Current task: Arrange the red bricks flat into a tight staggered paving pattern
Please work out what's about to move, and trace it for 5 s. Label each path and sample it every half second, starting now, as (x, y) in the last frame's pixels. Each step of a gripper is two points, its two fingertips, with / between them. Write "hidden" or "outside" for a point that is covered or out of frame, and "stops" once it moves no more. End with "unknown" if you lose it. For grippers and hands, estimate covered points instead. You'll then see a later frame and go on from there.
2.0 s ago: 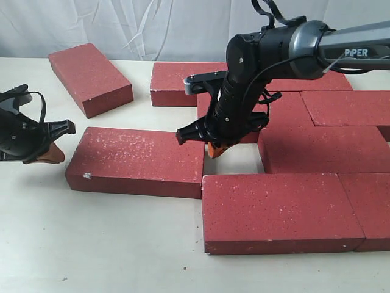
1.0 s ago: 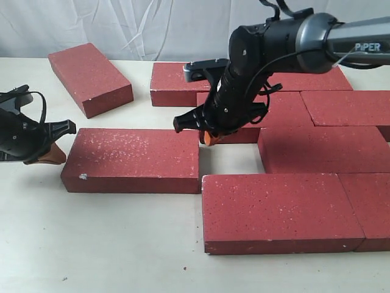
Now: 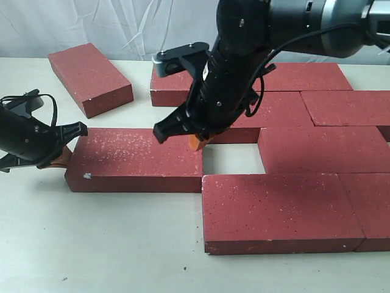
red brick with white chip: (138, 158) (138, 158) (138, 158) (138, 157) (139, 158) (146, 158) (156, 159) (158, 159) (173, 159) (192, 158) (203, 157)
robot's left gripper: (77, 164)/(78, 164) (61, 164)/(61, 164) (62, 164)/(62, 164) (62, 164)/(62, 164) (69, 162)/(69, 162) (82, 164)/(82, 164) (94, 166)/(94, 166) (83, 161)/(83, 160) (108, 163)/(108, 163) (126, 155)/(126, 155) (141, 154)/(141, 154)
robot's right gripper: (193, 147)/(193, 147) (187, 194)/(187, 194) (178, 192)/(178, 192) (180, 187)/(180, 187) (163, 151)/(163, 151) (158, 134)/(158, 134) (162, 132)/(162, 132) (260, 128)/(260, 128) (270, 146)/(270, 146) (269, 144)/(269, 144) (269, 142)/(269, 142)

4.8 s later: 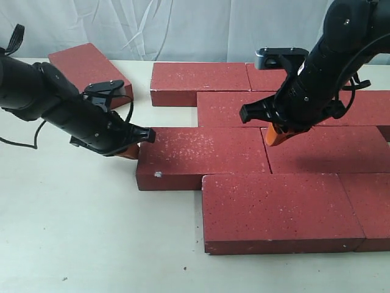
robot's left gripper: (139, 155)/(139, 155) (138, 158)/(138, 157) (141, 158)/(141, 158) (141, 157)/(141, 157) (141, 157)/(141, 157) (141, 158)/(141, 158) (137, 165)/(137, 165) (100, 136)/(100, 136) (78, 76)/(78, 76) (81, 45)/(81, 45) (90, 65)/(90, 65)
robot's right gripper: (269, 143)/(269, 143) (270, 124)/(270, 124) (268, 112)/(268, 112) (266, 125)/(266, 125) (269, 112)/(269, 112) (279, 106)/(279, 106) (280, 109)/(280, 109) (280, 111)/(280, 111) (280, 112)/(280, 112) (282, 112)/(282, 112) (282, 115)/(282, 115)

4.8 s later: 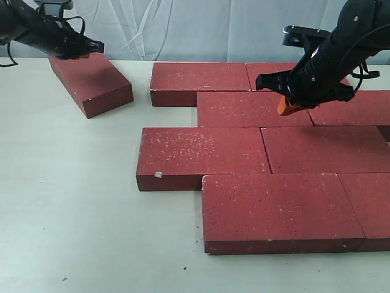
plain red brick: (90, 79) (81, 93) (73, 104) (73, 106) (75, 115) (76, 125) (79, 127) (82, 129) (83, 129) (83, 125) (85, 119)
robot's left gripper: (88, 53)/(88, 53) (70, 79)/(70, 79) (71, 95)/(71, 94) (52, 63)/(52, 63) (52, 90)/(52, 90) (45, 111)/(45, 111) (61, 105)/(62, 105) (34, 81)/(34, 81) (26, 92)/(26, 92) (28, 96)/(28, 96) (28, 96)/(28, 96)
robot's right gripper: (282, 113)/(282, 113) (283, 115)/(283, 115) (284, 120)/(284, 120) (280, 122)/(280, 122) (279, 119)/(279, 119) (278, 116)/(278, 116) (265, 103)/(265, 103) (172, 130)/(172, 130) (95, 177)/(95, 177) (114, 161)/(114, 161) (116, 142)/(116, 142)

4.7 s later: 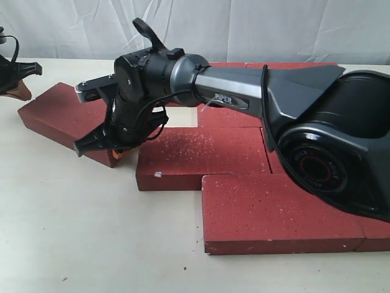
plain red brick: (83, 122) (86, 116) (89, 110) (91, 108) (90, 108) (90, 109) (91, 109) stops
robot's left gripper: (28, 96)/(28, 96) (28, 96)/(28, 96) (30, 105)/(31, 105) (31, 104)/(31, 104) (30, 106)/(30, 106) (31, 106)/(31, 105) (35, 105)/(35, 105) stops
robot's right gripper: (115, 156)/(115, 156) (121, 134)/(121, 134) (141, 100)/(141, 100) (151, 90)/(151, 90) (146, 115)/(146, 115) (143, 120)/(143, 120) (169, 82)/(169, 82) (155, 109)/(155, 109) (139, 123)/(139, 123) (143, 125)/(143, 125) (165, 117)/(165, 117)

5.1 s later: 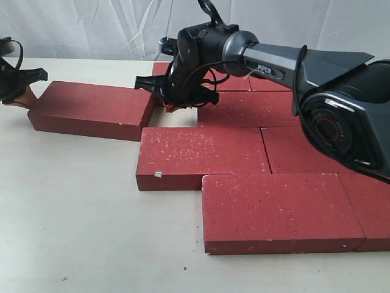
plain red brick: (94, 109) (95, 110) (97, 112) (99, 113) (100, 114) (105, 115) (116, 115) (126, 115) (132, 115) (142, 115) (142, 115)
robot's left gripper: (37, 106)/(37, 106) (39, 111)/(39, 111) (39, 112)/(39, 112) (40, 115)/(40, 115) (41, 118)/(41, 118) (46, 127)/(46, 127) (58, 123)/(58, 123) (68, 121)/(68, 121) (81, 130)/(81, 130) (88, 130)/(88, 130) (77, 129)/(78, 129)
robot's right gripper: (168, 110)/(168, 110) (149, 100)/(149, 100) (129, 135)/(129, 135) (137, 129)/(137, 129) (125, 94)/(125, 94) (125, 93)/(125, 93) (124, 93)/(124, 93) (124, 92)/(124, 92) (125, 92)/(125, 92) (125, 92)/(125, 92) (127, 95)/(127, 95)

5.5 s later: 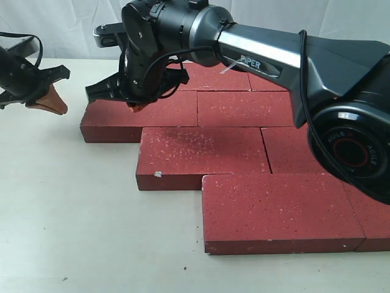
robot's left gripper: (65, 112)/(65, 112) (47, 102)/(47, 101) (36, 86)/(36, 86) (31, 79)/(31, 79) (31, 79)/(31, 79) (31, 79)/(31, 79) (30, 77)/(31, 77) (30, 72)/(30, 72) stops
robot's right gripper: (135, 110)/(135, 110) (132, 117)/(132, 117) (167, 101)/(167, 101) (203, 67)/(203, 67) (254, 71)/(254, 71) (333, 85)/(333, 85) (375, 97)/(375, 97) outside outside outside outside

